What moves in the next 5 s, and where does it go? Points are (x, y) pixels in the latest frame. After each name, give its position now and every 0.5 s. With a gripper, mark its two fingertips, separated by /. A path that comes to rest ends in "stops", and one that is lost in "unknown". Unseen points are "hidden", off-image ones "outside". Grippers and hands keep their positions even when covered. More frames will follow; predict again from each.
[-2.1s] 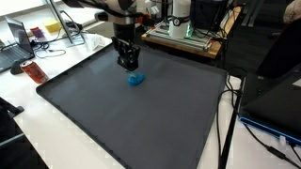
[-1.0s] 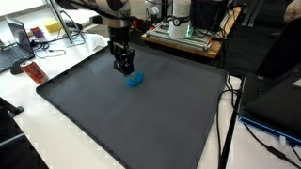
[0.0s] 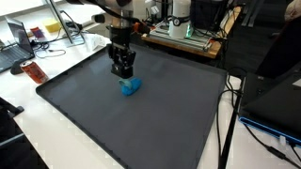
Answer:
blue dough lump: (132, 87) (136, 88) (141, 91) (147, 94) stops
teal measuring spoon: (125, 82) (130, 82) (137, 83) (143, 82) (138, 77) (127, 70) (122, 67) (129, 72) (132, 75) (129, 83) (130, 89)
gripper: (117, 69)/(125, 73) (121, 68)/(130, 72) (133, 70)/(143, 71) (137, 65)/(148, 64) (133, 60)/(144, 60) (128, 52)/(140, 54) (118, 40)/(129, 44) (134, 50)/(146, 55) (132, 50)/(144, 55) (130, 61)/(140, 66) (130, 68)/(136, 73)

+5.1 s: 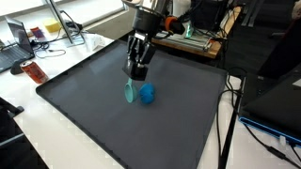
teal measuring spoon: (130, 90) (126, 88) (128, 87) (130, 88) (133, 88) (131, 89) (132, 90) (135, 88) (132, 86) (130, 83) (133, 83)
gripper: (130, 68)/(136, 74) (125, 66)/(126, 72) (131, 67)/(132, 74) (141, 69)/(143, 78) (140, 71)/(143, 80) (139, 74)/(142, 83) (140, 76)/(142, 85) (144, 74)/(147, 84) (138, 71)/(139, 80) (136, 67)/(137, 76) (136, 65)/(136, 74)

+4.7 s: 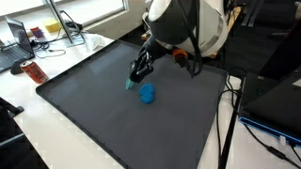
teal measuring spoon: (130, 82) (134, 83) (132, 82) (131, 82) (134, 83) (140, 85) (141, 84) (139, 83) (137, 82) (134, 81) (131, 81)
gripper: (135, 66)/(135, 75) (136, 65)/(135, 74) (132, 62)/(131, 70) (131, 62)/(129, 70) (134, 64)/(133, 71) (137, 66)/(135, 73) (138, 66)/(135, 72) (136, 65)/(133, 71) (134, 64)/(131, 70) (131, 64)/(127, 70) (129, 63)/(125, 69)

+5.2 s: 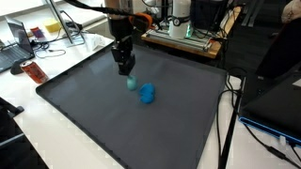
teal measuring spoon: (130, 80) (132, 80) (133, 80) (132, 80) (131, 80) (131, 80) (131, 81) (131, 82) (131, 83) (135, 83) (139, 83)
gripper: (128, 63)/(124, 69) (129, 63)/(124, 68) (129, 63)/(124, 68) (127, 63)/(122, 68) (126, 63)/(120, 68) (126, 64)/(120, 68) (123, 63)/(117, 68) (124, 64)/(118, 69) (126, 66)/(119, 71) (123, 65)/(116, 70) (136, 65)/(129, 70)

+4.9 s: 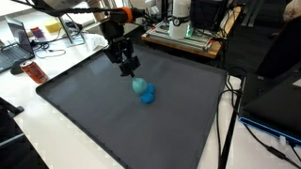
teal measuring spoon: (138, 83) (141, 82) (144, 80) (146, 80) (147, 81) (151, 78) (146, 75) (143, 76) (143, 77) (144, 78) (144, 80)
gripper: (132, 66)/(126, 71) (140, 62)/(131, 67) (139, 62)/(128, 66) (142, 61)/(132, 66) (145, 63)/(134, 67) (152, 57)/(141, 60) (149, 56)/(139, 59) (146, 59)/(136, 62) (147, 61)/(137, 64) (147, 62)/(137, 65) (149, 65)/(140, 69)

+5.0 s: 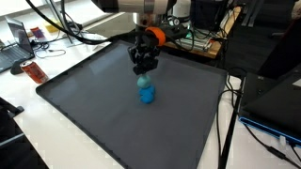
gripper: (149, 65)/(140, 69) (148, 66)/(138, 70) (147, 67)/(137, 70) (145, 68)/(135, 72) (144, 68)/(135, 72) (148, 71)/(137, 76) (148, 71)/(138, 76) (152, 71)/(142, 77) (154, 70)/(143, 75) (153, 68)/(143, 74) (156, 64)/(146, 69)

